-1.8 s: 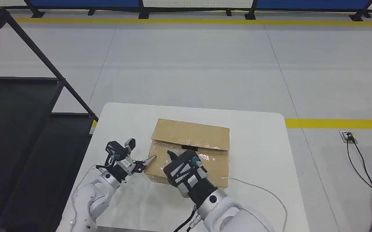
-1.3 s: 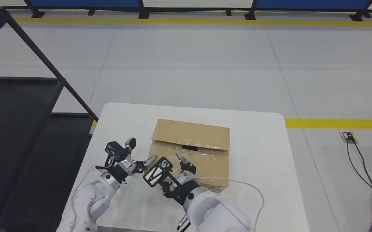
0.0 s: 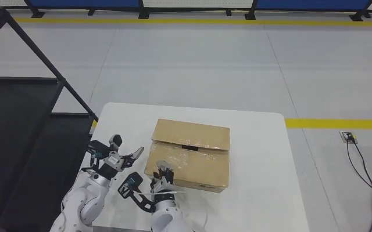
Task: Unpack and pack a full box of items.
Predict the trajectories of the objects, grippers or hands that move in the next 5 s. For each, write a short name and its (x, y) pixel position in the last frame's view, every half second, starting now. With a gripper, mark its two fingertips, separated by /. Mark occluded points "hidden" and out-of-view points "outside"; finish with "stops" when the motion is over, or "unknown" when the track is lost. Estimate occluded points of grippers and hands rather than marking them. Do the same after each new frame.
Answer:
robot's right gripper: (153, 174)/(166, 159) (148, 173)/(157, 161) (152, 168)/(157, 162) (159, 160)/(160, 160) (149, 173)/(159, 160) (157, 165)/(157, 164) (164, 156)/(164, 156) (188, 172)/(197, 156) (184, 175)/(200, 144) (191, 167)/(197, 151) (193, 172)/(196, 157)

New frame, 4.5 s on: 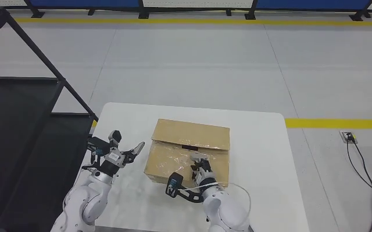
clear tape strip: (173, 158) (173, 158) (173, 158) (174, 157) (175, 155) (176, 154) (172, 150) (165, 149) (152, 146) (139, 143) (136, 141)
robot's left gripper: (115, 131)/(145, 144) (116, 131)/(146, 144) (114, 131)/(144, 144) (112, 132)/(142, 144) (112, 132)/(142, 145) (117, 134)/(147, 148) (127, 139)/(155, 156) (130, 139)/(157, 156) (129, 141)/(156, 157) (129, 141)/(155, 158) (126, 141)/(152, 157)
robot's right gripper: (191, 167)/(197, 151) (193, 172)/(196, 157) (187, 172)/(189, 157) (186, 164)/(190, 153) (194, 156)/(194, 156) (191, 153)/(192, 153) (178, 150)/(178, 150) (167, 149)/(167, 149) (146, 145)/(146, 145) (129, 144)/(129, 144) (124, 143)/(124, 142)

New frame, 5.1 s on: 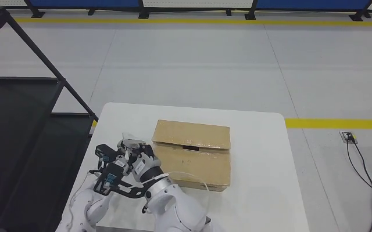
clear tape strip: (136, 141) (145, 139) (140, 140) (135, 140) (132, 138) (136, 136) (150, 133) (161, 134) (164, 133) (167, 131) (171, 131)
robot's left gripper: (124, 139)/(150, 155) (122, 138)/(149, 156) (98, 126)/(130, 135) (123, 120)/(151, 135) (135, 121)/(161, 138) (133, 122)/(158, 138) (133, 122)/(158, 138) (135, 123)/(160, 139) (125, 123)/(150, 138) (135, 124)/(159, 143) (142, 125)/(166, 143)
robot's right gripper: (129, 139)/(129, 139) (143, 137)/(143, 137) (133, 141)/(134, 141) (133, 138)/(133, 138) (124, 140)/(124, 139) (124, 134)/(124, 133) (150, 126)/(150, 126) (165, 132)/(165, 131) (168, 130)/(168, 129) (172, 128)/(173, 128) (174, 128)/(175, 128)

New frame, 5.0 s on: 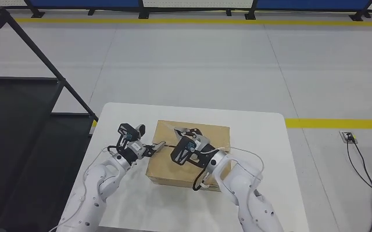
clear tape strip: (171, 131) (179, 138) (185, 144) (188, 146) (188, 147) stops
robot's right gripper: (174, 128)/(175, 128) (187, 134)/(187, 134) (184, 148)/(201, 130) (185, 159)/(214, 130) (189, 163)/(217, 137) (189, 158)/(218, 136) (193, 154)/(220, 132) (199, 154)/(225, 133) (207, 152)/(238, 136) (226, 154)/(263, 146) (214, 154)/(253, 145)

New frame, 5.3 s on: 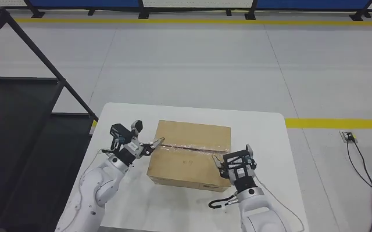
robot's left gripper: (138, 120)/(165, 140) (99, 119)/(132, 130) (100, 125)/(133, 135) (99, 127)/(132, 137) (96, 132)/(128, 140) (98, 137)/(128, 145) (100, 137)/(130, 146) (108, 133)/(138, 146) (109, 132)/(138, 145) (111, 130)/(140, 144) (97, 125)/(127, 133)
robot's right gripper: (210, 157)/(249, 146) (198, 147)/(210, 144) (197, 142)/(197, 142) (189, 146)/(189, 146) (168, 145)/(168, 145) (150, 143)/(150, 143) (158, 146)/(158, 146) (191, 145)/(192, 145) (214, 145)/(214, 146) (234, 146)/(234, 146) (260, 137)/(261, 148)

